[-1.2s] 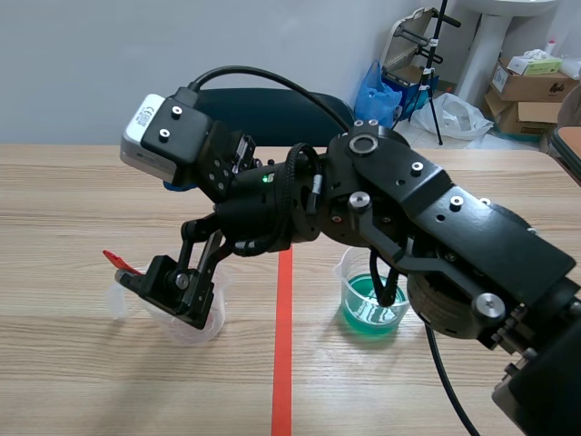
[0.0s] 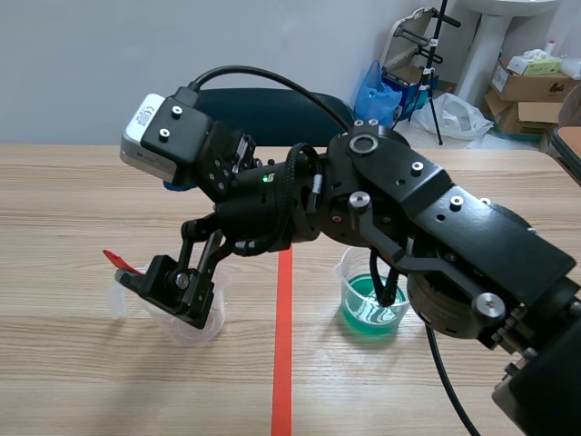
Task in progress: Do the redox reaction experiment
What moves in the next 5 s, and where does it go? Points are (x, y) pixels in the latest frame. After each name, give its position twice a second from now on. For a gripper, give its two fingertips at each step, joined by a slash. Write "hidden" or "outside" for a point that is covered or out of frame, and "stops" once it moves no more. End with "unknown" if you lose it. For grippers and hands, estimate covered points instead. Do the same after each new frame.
metal spoon with red handle: (156, 289) (156, 289) (156, 289) (156, 289) (156, 295) (156, 303) (156, 312) stops
robot's left gripper: outside outside outside outside outside outside outside outside outside outside outside/(32, 382)
robot's right gripper: (126, 265)/(171, 181) (126, 265)/(171, 181) (126, 265)/(171, 181) (126, 265)/(171, 181) (126, 265)/(171, 181) (126, 266)/(170, 182) (138, 320)/(174, 225) (185, 309)/(223, 202) (351, 122)/(391, 60) (417, 165)/(458, 112) (402, 183)/(458, 129)

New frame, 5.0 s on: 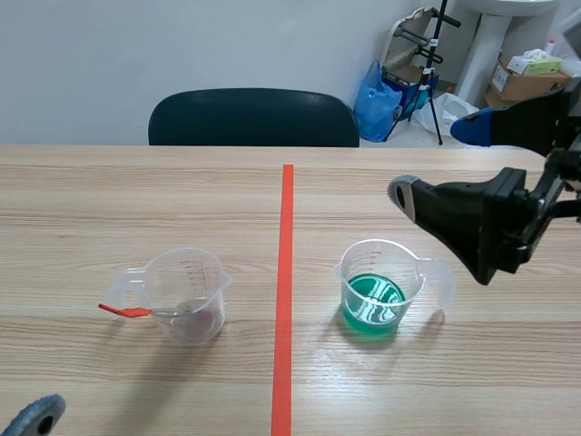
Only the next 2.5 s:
robot's right gripper: (402, 183)/(458, 129) (382, 240)/(453, 157) (389, 280)/(463, 188) stops

